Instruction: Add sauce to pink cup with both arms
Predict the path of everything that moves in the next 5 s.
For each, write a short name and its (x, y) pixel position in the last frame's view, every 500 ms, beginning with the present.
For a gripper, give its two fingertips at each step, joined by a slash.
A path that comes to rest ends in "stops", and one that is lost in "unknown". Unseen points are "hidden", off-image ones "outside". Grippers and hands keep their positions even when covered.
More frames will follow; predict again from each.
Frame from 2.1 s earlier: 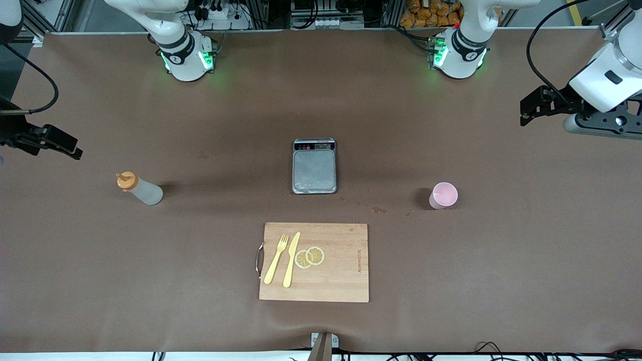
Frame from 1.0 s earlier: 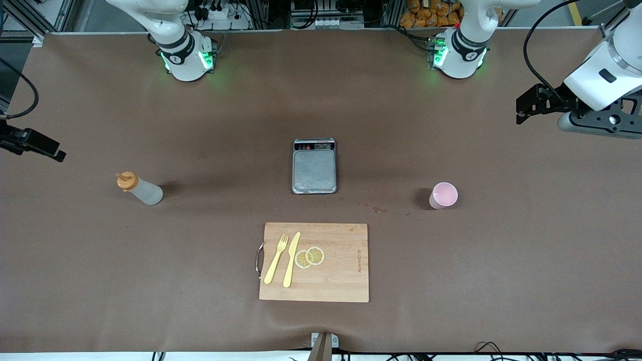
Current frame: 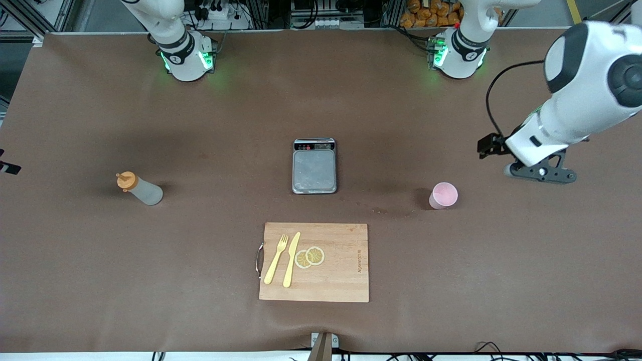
pink cup: (443, 196) (443, 196) (443, 196) (443, 196) (443, 196) (443, 196) (431, 192) (400, 184) (351, 172) (322, 167) (316, 164)
robot's left gripper: (482, 156)/(518, 160) (459, 184)/(490, 187) (450, 189)/(478, 192) (444, 191)/(471, 193) (442, 193)/(461, 195) (451, 195)/(452, 195) (454, 198)/(455, 198) (405, 185)/(406, 185) (359, 172)/(360, 172) (332, 166)/(333, 166) (324, 163)/(325, 162)
robot's right gripper: (3, 155)/(19, 170) (34, 153)/(42, 175) (69, 156)/(73, 180) (96, 160)/(97, 185) (121, 168)/(121, 193) (130, 171)/(130, 196) (143, 177)/(144, 201) (148, 179)/(148, 200) (147, 176)/(148, 199) (149, 181)/(150, 195) (152, 190)/(153, 201)

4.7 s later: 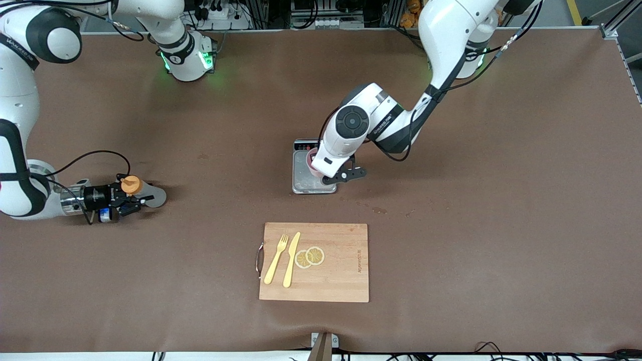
sauce bottle with orange cap: (144, 192) (141, 198) (151, 201) (168, 198) (201, 191) (229, 182) (254, 174) (264, 169) (275, 165) hidden hidden
robot's left gripper: (327, 162)/(328, 161) (324, 163)/(325, 163) (318, 166)/(326, 164) (308, 174)/(334, 167) (336, 186)/(364, 179) (400, 194)/(432, 190) (440, 187)/(474, 187) (473, 171)/(510, 172) (508, 159)/(547, 161) (520, 138)/(560, 141) (530, 132)/(571, 134)
robot's right gripper: (153, 185)/(154, 197) (149, 192)/(151, 204) (159, 193)/(162, 205) (171, 192)/(174, 204) (200, 182)/(203, 195) (221, 174)/(222, 187) (243, 163)/(243, 176) (251, 159)/(250, 171) (259, 154)/(258, 165) stops

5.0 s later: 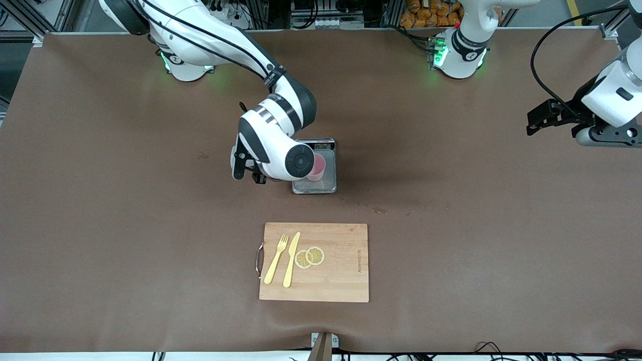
sauce bottle with orange cap: hidden hidden (258, 169) (227, 173) (179, 175) (131, 177) (118, 181) (127, 181) (135, 179) stops
robot's right gripper: (254, 153)/(253, 164) (253, 154)/(252, 165) (245, 159)/(244, 170) (217, 164)/(218, 176) (174, 164)/(178, 177) (134, 169)/(140, 180) (126, 173)/(130, 183) (133, 173)/(136, 182) (142, 171)/(145, 180) (139, 168)/(145, 187) (113, 172)/(121, 196)

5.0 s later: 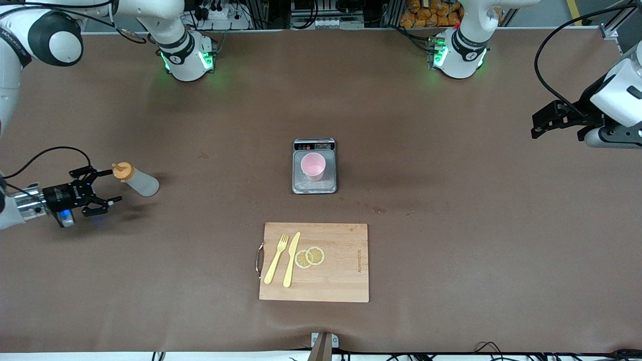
robot's right gripper: (112, 172)/(121, 196) (89, 173)/(102, 198) (94, 167)/(113, 190) (109, 162)/(132, 184) (111, 157)/(140, 177) (56, 137)/(94, 145) (28, 129)/(71, 131) (54, 152)/(92, 153) stops

